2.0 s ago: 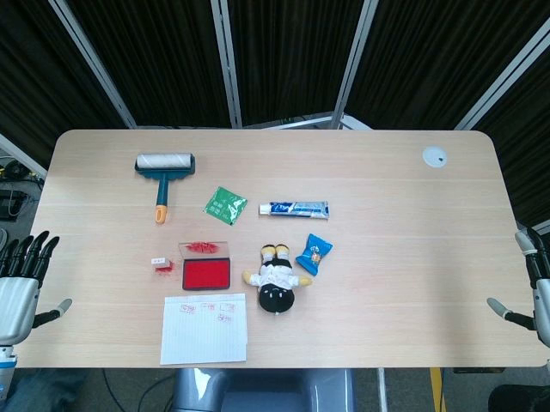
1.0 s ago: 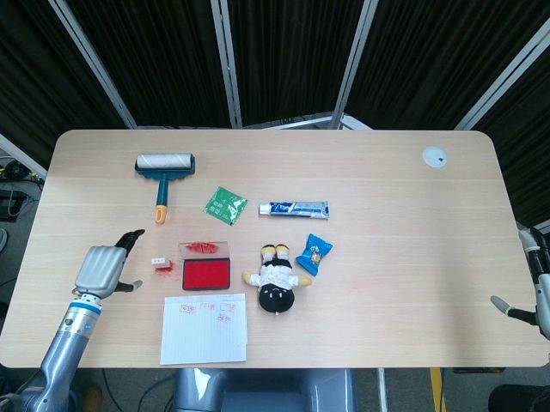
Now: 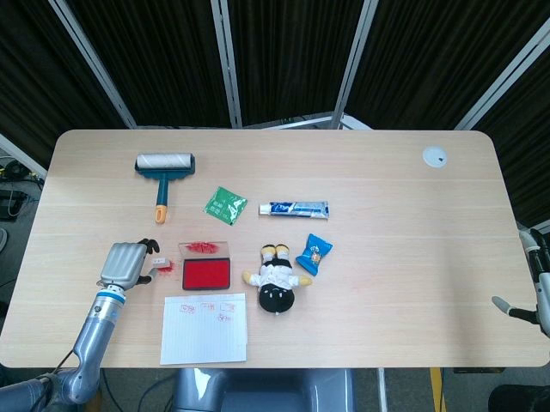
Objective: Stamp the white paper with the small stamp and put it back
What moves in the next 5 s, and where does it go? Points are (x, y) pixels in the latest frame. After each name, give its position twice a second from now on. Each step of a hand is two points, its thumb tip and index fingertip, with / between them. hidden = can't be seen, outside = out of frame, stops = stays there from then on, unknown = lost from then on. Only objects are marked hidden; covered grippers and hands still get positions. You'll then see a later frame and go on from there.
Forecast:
small white stamp: (161, 263) (161, 263) (161, 263) (161, 263) (162, 260) (176, 269) (196, 307) (201, 314) stops
left robot hand: (156, 270)/(158, 251) (159, 267)/(161, 253) (162, 264)/(163, 255) (162, 264)/(163, 256) (162, 262)/(163, 254) (178, 272)/(180, 262) (195, 312)/(200, 301) (201, 319)/(207, 309) stops

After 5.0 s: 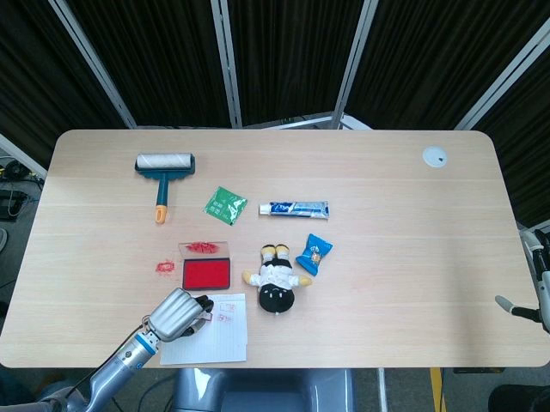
small white stamp: (203, 316) (202, 316) (199, 316) (189, 314) (183, 318) (181, 318) (182, 317) (183, 317) (182, 317) (176, 311) (161, 285)
left robot hand: (205, 320)/(209, 311) (203, 320)/(207, 311) (199, 320)/(203, 310) (188, 319)/(191, 308) (183, 323)/(185, 312) (180, 322)/(184, 312) (181, 322)/(184, 312) (182, 321)/(186, 312) (182, 322)/(186, 312) (176, 315)/(179, 305) (160, 289)/(162, 279)

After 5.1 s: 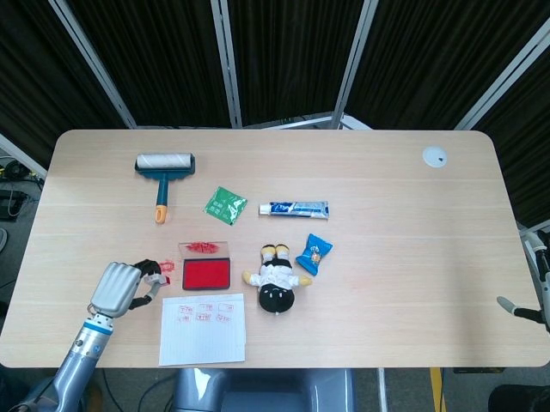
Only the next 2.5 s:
small white stamp: (158, 280) (147, 269) (152, 270) stops
left robot hand: (157, 284)/(159, 274) (147, 273)/(147, 263) (151, 273)/(152, 264) (154, 276)/(155, 264) (155, 280)/(156, 262) (155, 281)/(156, 258)

